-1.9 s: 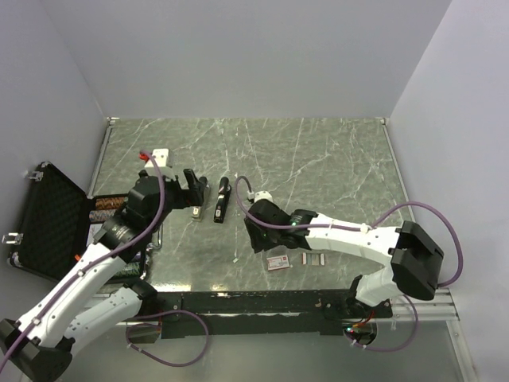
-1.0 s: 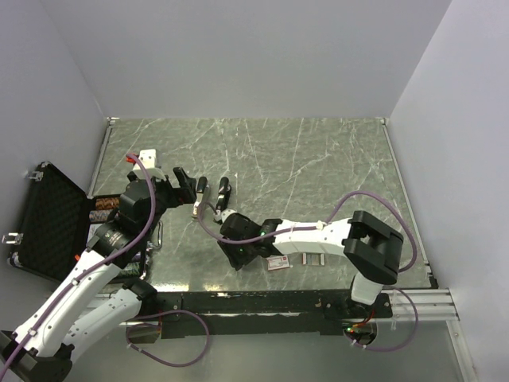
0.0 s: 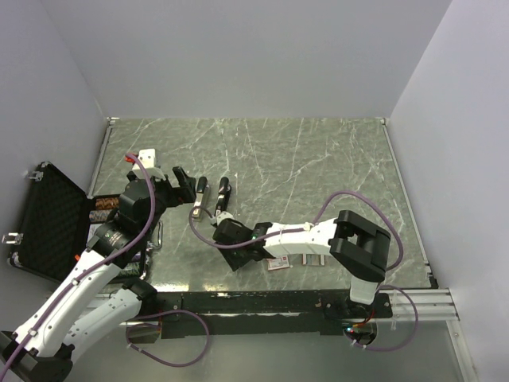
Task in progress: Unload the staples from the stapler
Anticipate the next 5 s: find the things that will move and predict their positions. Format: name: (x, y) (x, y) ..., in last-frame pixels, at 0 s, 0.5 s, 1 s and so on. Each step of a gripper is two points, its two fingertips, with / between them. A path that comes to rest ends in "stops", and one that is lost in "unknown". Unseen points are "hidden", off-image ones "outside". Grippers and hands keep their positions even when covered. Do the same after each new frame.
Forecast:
robot's right gripper: (231, 264)/(239, 258) (232, 263)/(237, 259) (234, 261)/(237, 259) (236, 261)/(238, 259) (256, 258)/(259, 256) (293, 263)/(295, 262) (310, 259)/(313, 258) (314, 259)/(316, 260) stops

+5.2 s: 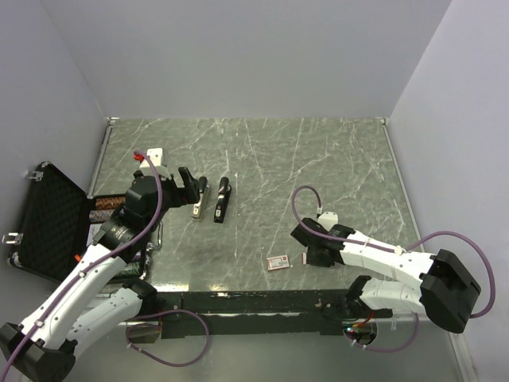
robot's left gripper: (170, 183)/(198, 182) (171, 183)/(199, 182) (171, 183)/(199, 182) (171, 184)/(200, 182) (172, 184)/(200, 182) (172, 184)/(200, 182) (189, 189)/(215, 191) (212, 202)/(234, 207) (220, 212)/(242, 216) stops
robot's right gripper: (314, 260)/(319, 261) (316, 257)/(321, 258) (318, 255)/(318, 255) (317, 255)/(317, 255) (317, 257)/(317, 257) (317, 256)/(317, 256) (323, 255)/(326, 255) (327, 254)/(331, 256) (324, 256)/(328, 258) (323, 257)/(326, 258) (322, 258)/(324, 259)

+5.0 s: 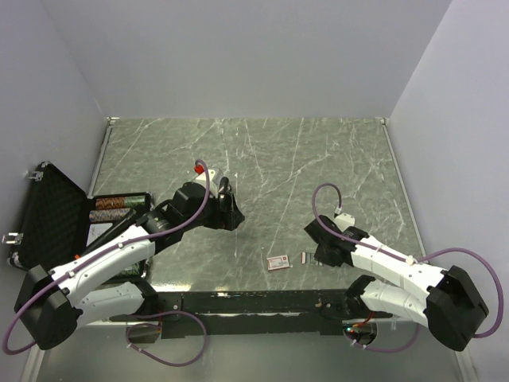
inner tray of staples: (313, 259) (313, 259) (312, 257) (307, 254) (303, 256) (301, 257) (299, 258) (295, 262) stops
robot's left gripper: (221, 213)/(243, 218) (221, 214)/(243, 218) (221, 217)/(243, 221) (223, 232)/(244, 235) (230, 252)/(246, 255) (242, 263)/(244, 263) (249, 268)/(249, 268) (254, 268)/(254, 268) (254, 268)/(254, 268) (257, 271)/(257, 271) (260, 271)/(260, 271)
robot's right gripper: (322, 258)/(324, 259) (322, 259)/(324, 260) (322, 259)/(322, 259) (318, 255)/(318, 255) (314, 256)/(314, 256) (312, 257)/(312, 257) (308, 258)/(308, 258) (305, 262)/(305, 262) stops

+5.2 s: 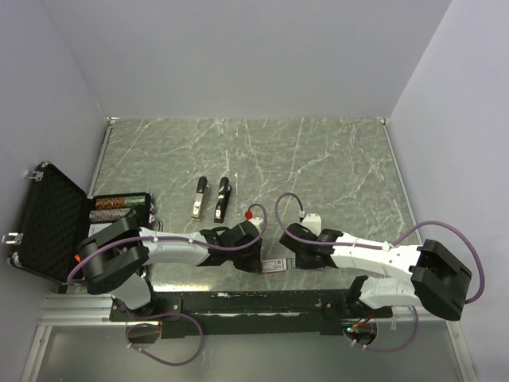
inner tray of staples: (293, 263) (291, 264) (287, 264) (281, 265) hidden hidden hidden hidden hidden hidden hidden
robot's right gripper: (303, 263)/(303, 263) (302, 264)/(302, 264) (300, 264)/(300, 264) (292, 264)/(292, 264) (284, 264)/(284, 264) (284, 264)/(285, 263) (288, 261)/(291, 260) (290, 261)/(290, 261) (286, 264)/(286, 264) (285, 265)/(285, 265) (289, 263)/(289, 263)

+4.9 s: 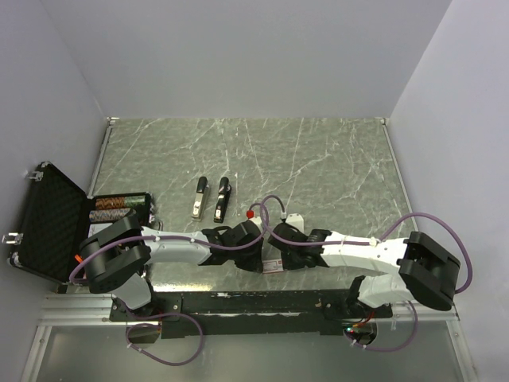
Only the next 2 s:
robot's left gripper: (261, 269)/(262, 269) (243, 257)/(256, 261) (228, 230)/(255, 237) (222, 210)/(251, 217) (214, 190)/(244, 196)
robot's right gripper: (288, 264)/(288, 264) (290, 251)/(303, 250) (281, 232)/(308, 228) (277, 209)/(305, 203) (277, 194)/(306, 188)

